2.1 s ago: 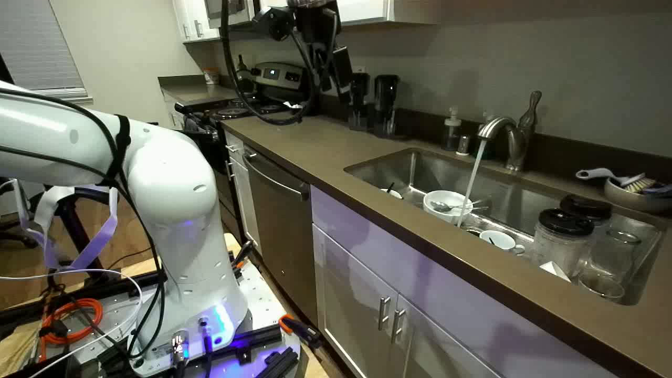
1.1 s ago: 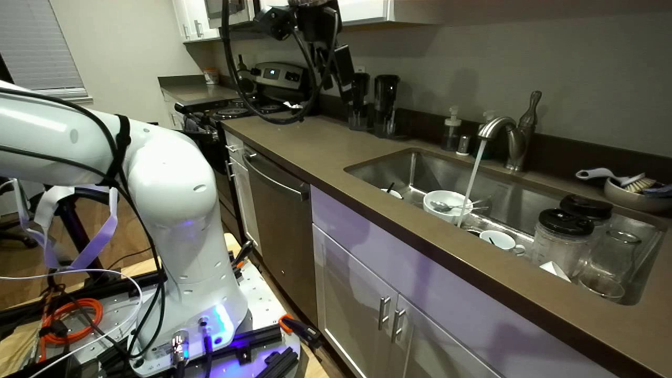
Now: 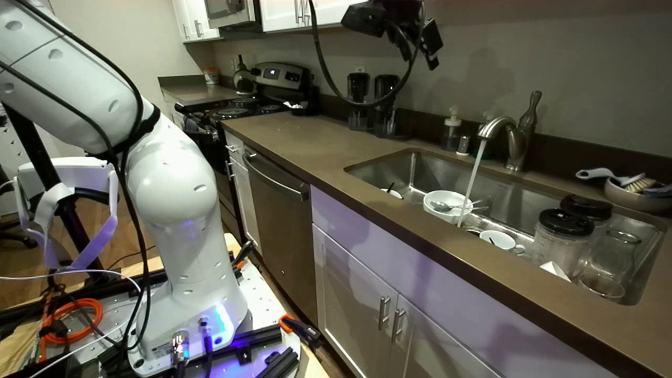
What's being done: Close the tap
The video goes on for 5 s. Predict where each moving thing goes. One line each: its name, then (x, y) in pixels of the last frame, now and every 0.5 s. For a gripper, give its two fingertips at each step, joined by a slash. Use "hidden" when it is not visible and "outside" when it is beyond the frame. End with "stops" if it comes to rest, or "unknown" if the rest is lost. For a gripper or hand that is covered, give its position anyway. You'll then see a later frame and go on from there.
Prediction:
gripper: (433, 68)/(410, 59) (471, 66)/(446, 58) (490, 72)/(464, 65) (512, 67)/(483, 61) (513, 69)/(485, 62) (523, 70)/(496, 61) (540, 62)/(512, 54) (543, 57)/(524, 53) (541, 63)/(537, 62) (547, 66)/(545, 66) (555, 74)/(554, 74)

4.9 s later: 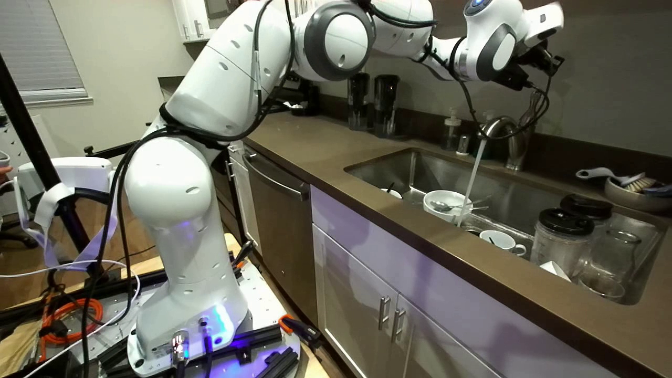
gripper: (553, 73)/(552, 72) (560, 78)/(559, 77) (552, 87)/(551, 86) (549, 93)/(548, 93) (554, 89)/(552, 88) (548, 93)/(547, 93) (545, 91)/(544, 90) (538, 93)/(537, 93) (533, 98)/(532, 98) (533, 97)/(532, 97) (536, 89)/(535, 89)

